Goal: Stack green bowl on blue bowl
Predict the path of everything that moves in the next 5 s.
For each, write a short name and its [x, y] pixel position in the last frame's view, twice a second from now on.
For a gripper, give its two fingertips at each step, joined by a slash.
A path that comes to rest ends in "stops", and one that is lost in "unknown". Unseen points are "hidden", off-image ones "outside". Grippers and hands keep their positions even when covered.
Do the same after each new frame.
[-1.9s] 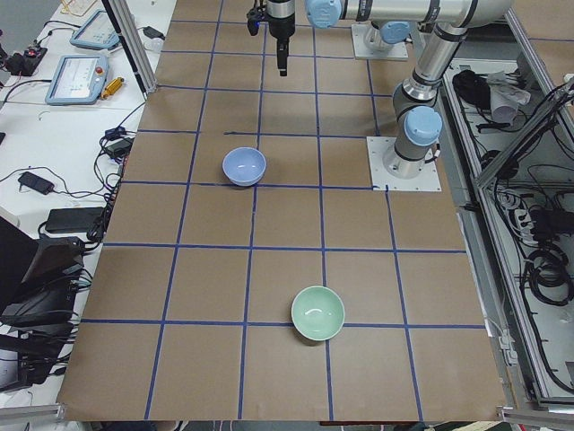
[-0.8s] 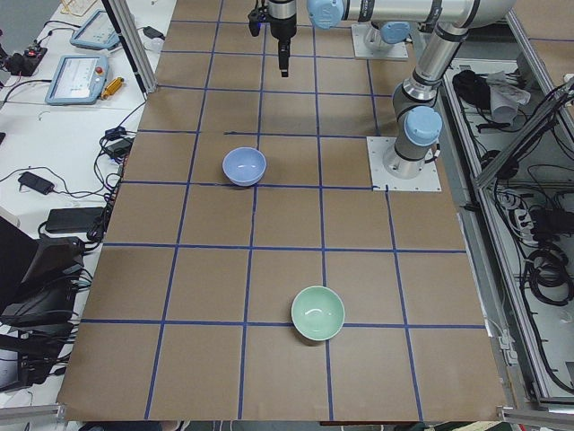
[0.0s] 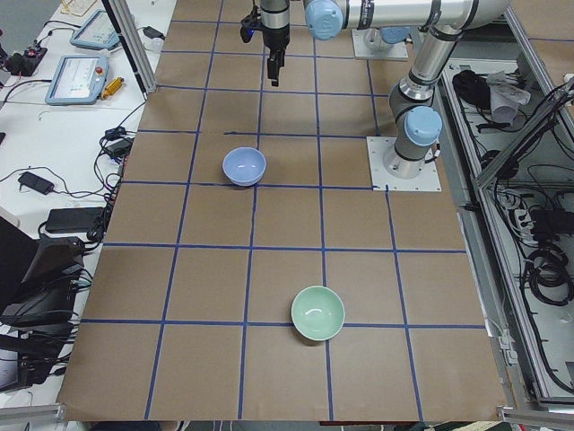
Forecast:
robot's left gripper: [275, 87]/[281, 68] [267, 117]/[278, 97] [273, 161]/[291, 141] [282, 201]/[305, 182] [301, 251]/[327, 236] [314, 276]/[342, 265] [315, 292]/[343, 284] [319, 305]/[347, 297] [318, 311]/[345, 303] [318, 311]/[345, 304] [328, 314]/[338, 311]

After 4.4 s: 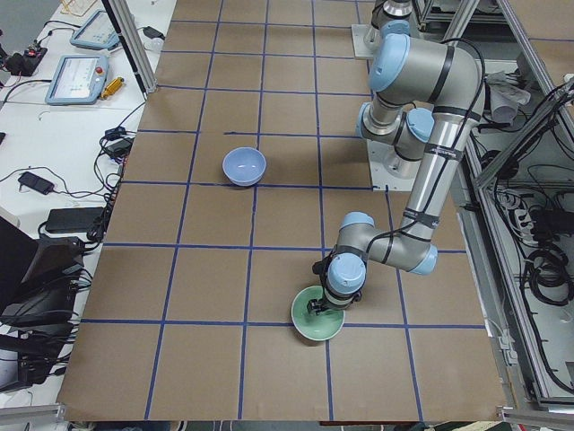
green bowl: [317, 313] [316, 314] [314, 315] [312, 315] [296, 298] [279, 281] [247, 236] [217, 182] [219, 157] [226, 143] [232, 149]
robot's left gripper: [318, 311]/[345, 303] [327, 314]/[339, 310] [332, 312]/[334, 312] [333, 310]/[335, 310] [330, 307]/[332, 307] [308, 282]/[309, 281] [269, 237]/[271, 236] [241, 180]/[243, 180] [243, 151]/[244, 151] [247, 141]/[248, 141] [252, 145]/[253, 145]

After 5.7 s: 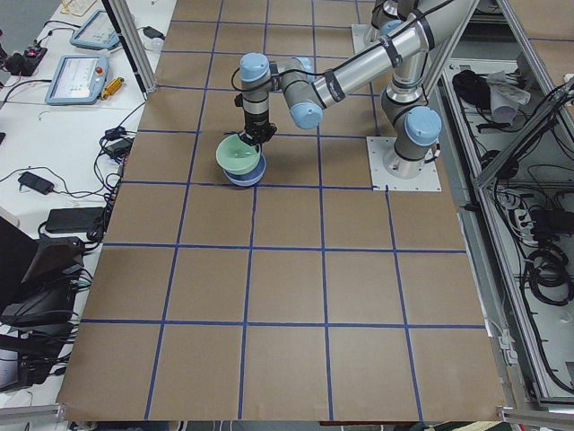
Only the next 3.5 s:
robot's left gripper: [259, 151]/[260, 151] [258, 152]/[264, 150] [251, 147]/[272, 137] [257, 129]/[268, 112] [261, 109]/[265, 91] [271, 86]/[275, 68] [280, 81]/[283, 63] [281, 81]/[283, 64]

